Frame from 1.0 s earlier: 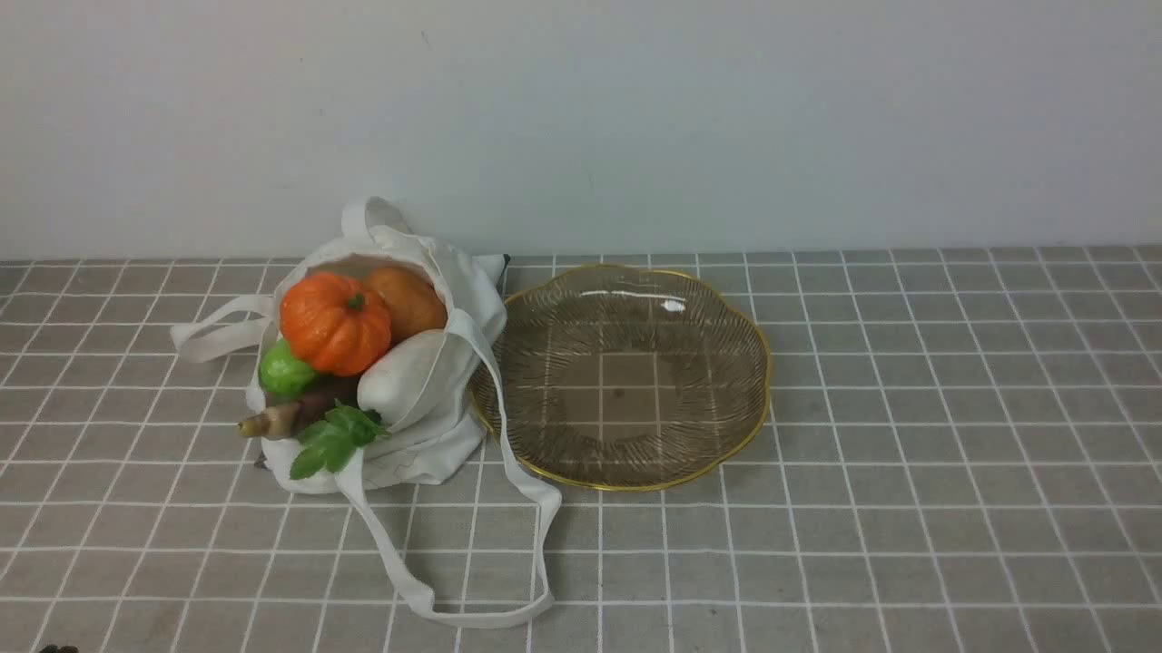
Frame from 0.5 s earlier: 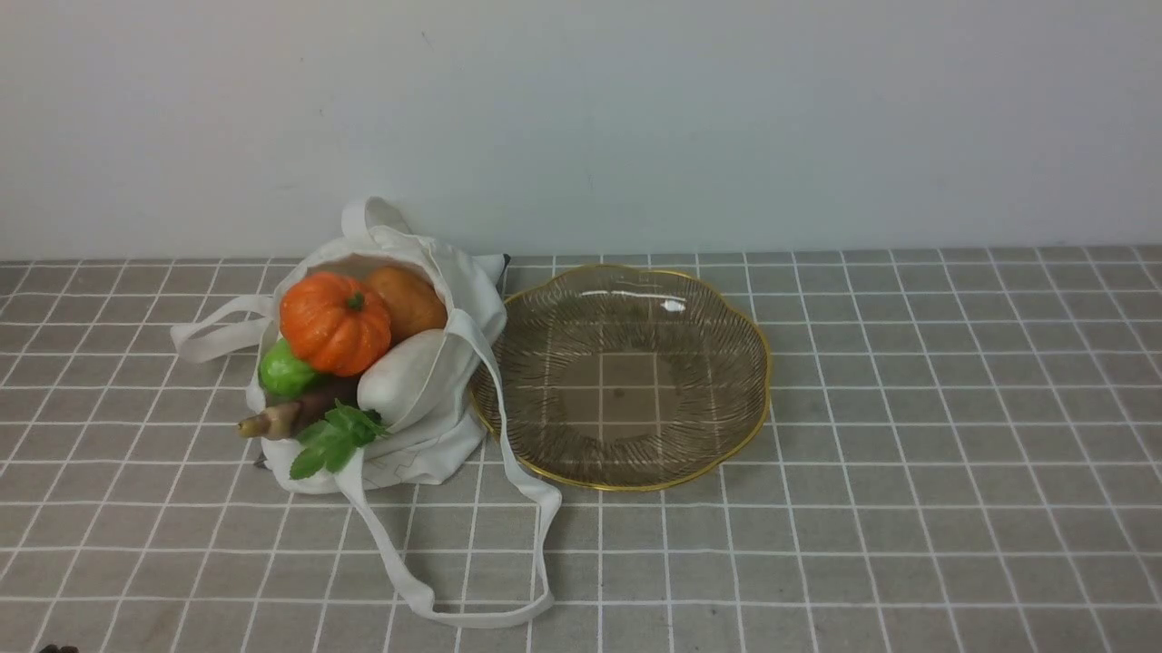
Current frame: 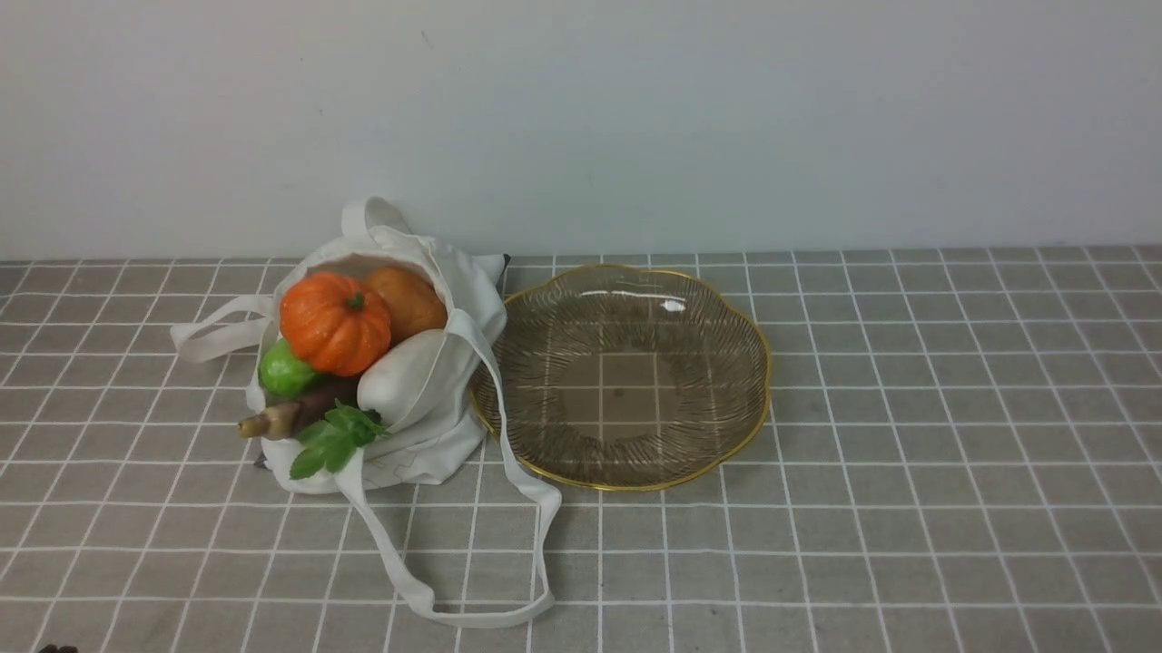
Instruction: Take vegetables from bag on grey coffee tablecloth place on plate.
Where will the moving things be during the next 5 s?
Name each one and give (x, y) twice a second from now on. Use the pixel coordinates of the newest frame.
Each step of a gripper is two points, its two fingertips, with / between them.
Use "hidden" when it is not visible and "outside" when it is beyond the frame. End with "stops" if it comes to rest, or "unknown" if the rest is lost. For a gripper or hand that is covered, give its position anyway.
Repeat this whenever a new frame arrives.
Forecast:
orange pumpkin: (334, 323) (334, 323) (334, 323) (334, 323) (334, 323) (333, 323) (329, 323) (334, 320) (331, 313) (436, 308) (677, 352)
robot's left gripper: outside outside (158, 642)/(158, 642) (208, 545)/(208, 545) (319, 317)/(326, 318) (263, 272)/(355, 285) (285, 292)/(373, 295) (311, 295)/(358, 296) (298, 280)/(348, 276) (406, 249)/(454, 240) (647, 329)/(691, 323)

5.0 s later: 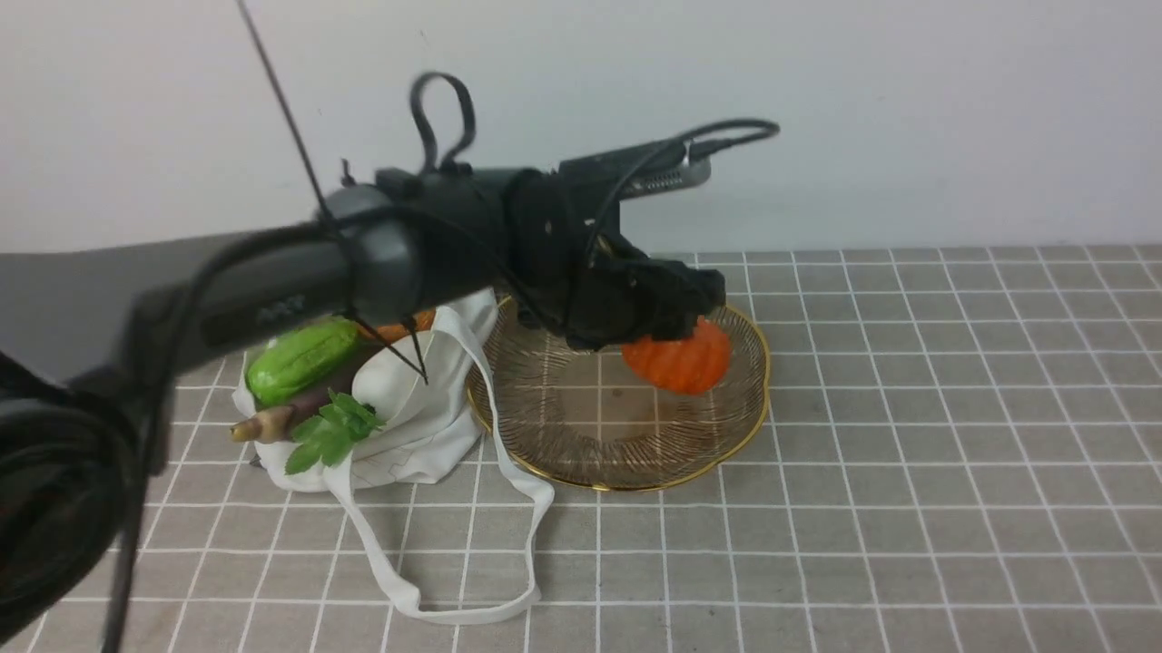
orange pumpkin: (677, 352) (675, 374) stops
robot's left gripper: (647, 329)/(691, 323) (636, 340)/(701, 332) (529, 205)/(577, 219) (164, 415)/(164, 415) (244, 568)/(244, 568) (238, 612)/(238, 612) (76, 648)/(76, 648) outside stops

